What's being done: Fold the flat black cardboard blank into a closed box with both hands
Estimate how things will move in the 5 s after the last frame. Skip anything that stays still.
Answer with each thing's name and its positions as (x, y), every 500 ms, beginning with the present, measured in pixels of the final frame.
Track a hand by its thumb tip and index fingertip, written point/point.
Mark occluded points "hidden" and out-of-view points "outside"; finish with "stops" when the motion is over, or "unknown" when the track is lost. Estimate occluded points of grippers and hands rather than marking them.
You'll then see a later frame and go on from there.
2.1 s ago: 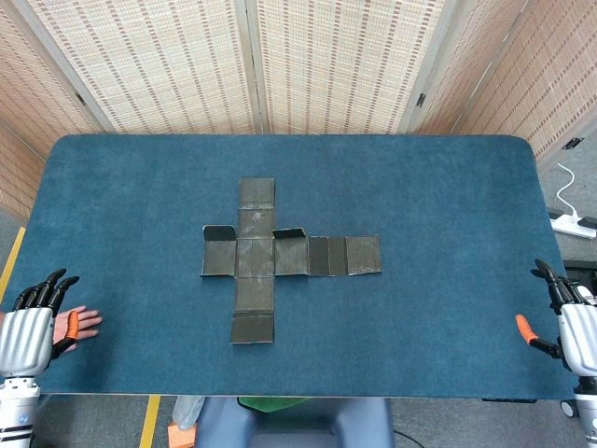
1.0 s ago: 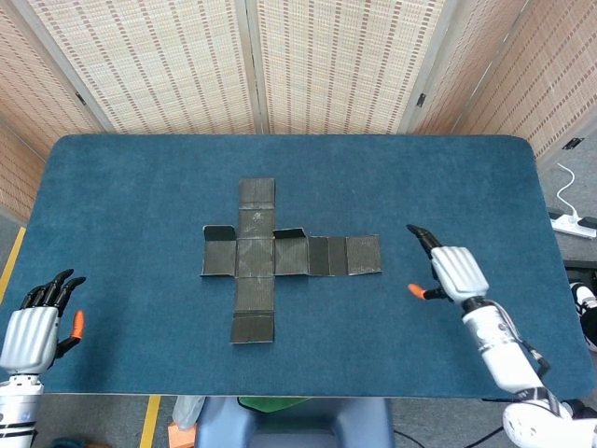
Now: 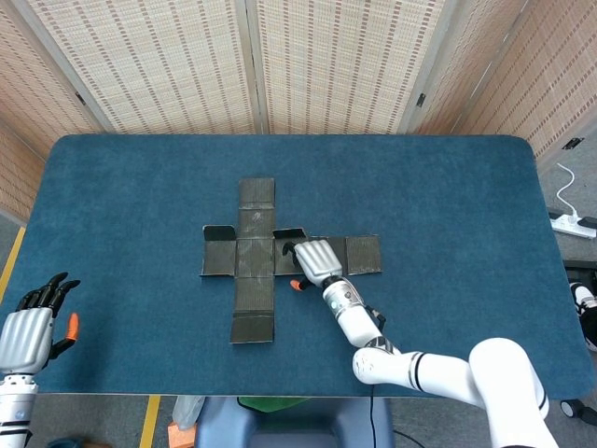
black cardboard box blank: (276, 258) (278, 256) (281, 253) (281, 253) (281, 253) (281, 253) (281, 253) (277, 254) (269, 257) (266, 264) (266, 265)
left robot hand: (74, 315)/(79, 282) (74, 314)/(80, 281) (76, 313)/(82, 281) (80, 314)/(87, 283) (76, 318)/(82, 287) (75, 320)/(81, 287) (74, 321)/(80, 289) (78, 314)/(83, 280) (110, 287)/(114, 254) (143, 269)/(146, 230) (164, 268)/(164, 222)
right robot hand: (291, 283)/(284, 252) (305, 269)/(303, 253) (325, 265)/(322, 240) (330, 272)/(323, 226) (321, 270)/(314, 222) (319, 268)/(312, 221) (319, 266)/(312, 223) (316, 266)/(308, 222) (308, 268)/(299, 222) (309, 274)/(296, 228) (309, 275)/(293, 229)

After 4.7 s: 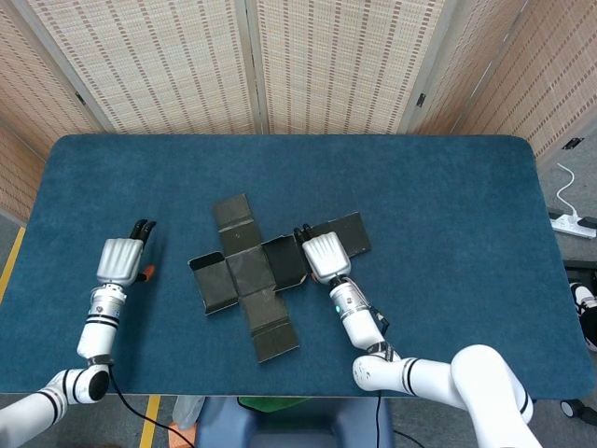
black cardboard box blank: (267, 267) (265, 263) (264, 261) (268, 264) (269, 263) (271, 263) (271, 262) (265, 264) (265, 259) (268, 256) (277, 250)
left robot hand: (153, 267)/(155, 222) (172, 270)/(171, 222) (194, 273)/(190, 223) (225, 280)/(219, 225) (235, 281)/(233, 226) (240, 286)/(241, 231) (241, 291)/(243, 238) (233, 296)/(236, 242) (237, 293)/(240, 242) (243, 292)/(247, 244) (254, 287)/(252, 243)
right robot hand: (312, 277)/(297, 231) (307, 274)/(290, 227) (301, 270)/(285, 225) (294, 264)/(278, 224) (282, 258)/(265, 225) (277, 259)/(260, 230) (272, 259)/(254, 234) (262, 271)/(240, 250) (263, 267)/(242, 246) (268, 263)/(246, 242) (270, 259)/(249, 237)

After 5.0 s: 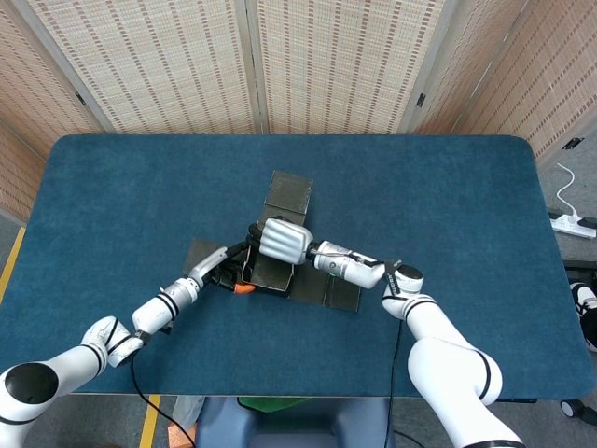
black cardboard box blank: (277, 250) (275, 256) (267, 248) (253, 237) (243, 219) (240, 209) (236, 206) (234, 204) (235, 206) (238, 221) (236, 228)
left robot hand: (254, 287)/(252, 243) (255, 284)/(248, 243) (244, 282)/(240, 241) (229, 267)/(220, 231) (210, 246)/(204, 220) (202, 237)/(198, 220) (195, 233)/(198, 222) (194, 231)/(197, 220) (197, 233)/(199, 221) (211, 253)/(209, 231) (214, 267)/(211, 235)
right robot hand: (270, 259)/(249, 237) (273, 256)/(243, 222) (284, 257)/(249, 231) (329, 244)/(289, 203) (361, 247)/(346, 190) (319, 235)/(324, 168) (299, 225)/(308, 155) (298, 223)/(307, 159) (295, 226)/(298, 166) (282, 235)/(273, 181) (283, 241)/(265, 184)

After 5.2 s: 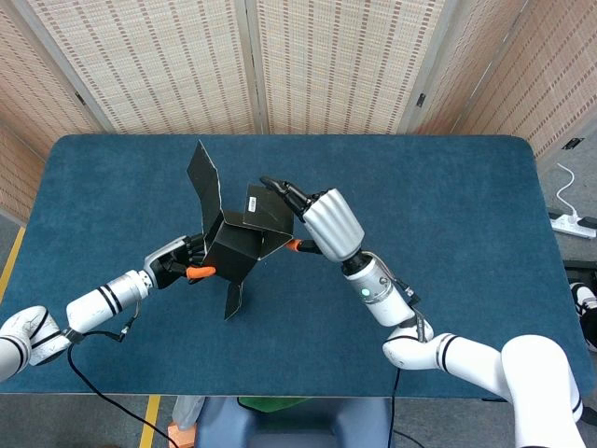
black cardboard box blank: (236, 230) (227, 231) (239, 234) (252, 250) (250, 259) (243, 258) (240, 255) stops
left robot hand: (215, 271)/(211, 236) (217, 276)/(213, 238) (225, 285)/(224, 240) (230, 287)/(234, 247) (227, 294)/(233, 256) (224, 297)/(228, 255) (224, 294)/(229, 249) stops
right robot hand: (287, 244)/(264, 183) (284, 250)/(250, 193) (267, 258)/(235, 215) (276, 286)/(238, 251) (275, 296)/(237, 265) (273, 298)/(234, 268) (262, 293)/(222, 264) (259, 293)/(231, 271) (259, 293)/(232, 273) (261, 295)/(236, 275) (263, 297)/(238, 277)

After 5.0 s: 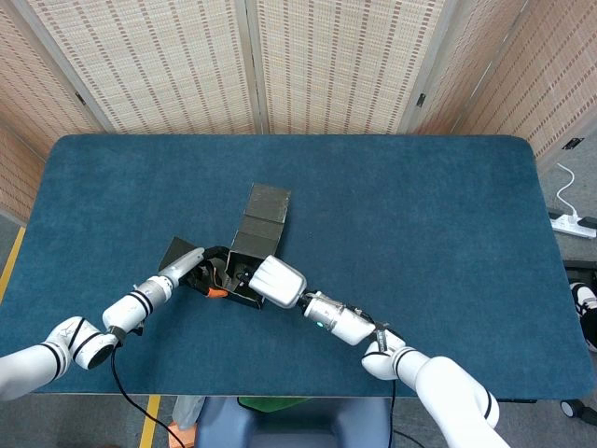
black cardboard box blank: (240, 252) (247, 253) (247, 253) (247, 249) (248, 250) (248, 250) (245, 247) (236, 240) (234, 240) (234, 242) (241, 216)
left robot hand: (228, 293)/(230, 252) (226, 293)/(231, 258) (225, 293)/(229, 261) (222, 295)/(228, 255) (212, 294)/(216, 239) (201, 299)/(200, 240) (197, 301)/(196, 242) (193, 301)/(192, 242) (195, 303)/(195, 243) (191, 303)/(190, 244) (184, 296)/(180, 241)
right robot hand: (263, 297)/(238, 277) (264, 301)/(246, 282) (265, 300)/(247, 283) (266, 294)/(235, 271) (282, 294)/(252, 259) (301, 321)/(296, 266) (282, 310)/(285, 255) (269, 286)/(274, 232) (265, 294)/(269, 239) (255, 291)/(270, 239) (250, 267)/(271, 225)

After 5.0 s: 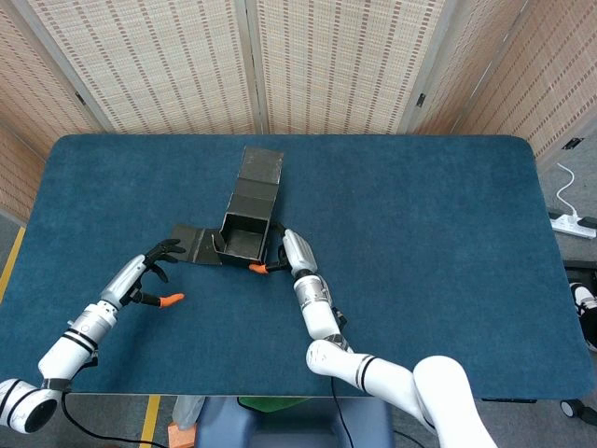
black cardboard box blank: (241, 216) (229, 200) (233, 222) (236, 233) (236, 236) (238, 237) (241, 239) (248, 241) (249, 248) stops
left robot hand: (184, 296)/(180, 241) (203, 316)/(205, 301) (200, 279)/(189, 257) (182, 265)/(187, 233) (183, 266)/(196, 225) (199, 267)/(212, 229) (209, 269)/(224, 239) (217, 275)/(233, 251) (221, 283)/(239, 260) (222, 292)/(238, 272) (220, 296)/(233, 275)
right robot hand: (250, 267)/(271, 225) (243, 245)/(271, 208) (257, 267)/(278, 227) (255, 283)/(275, 239) (252, 288)/(271, 241) (251, 289)/(268, 241) (255, 293)/(269, 244) (261, 292)/(275, 245) (263, 298)/(274, 251) (263, 302)/(271, 255) (264, 304)/(271, 256)

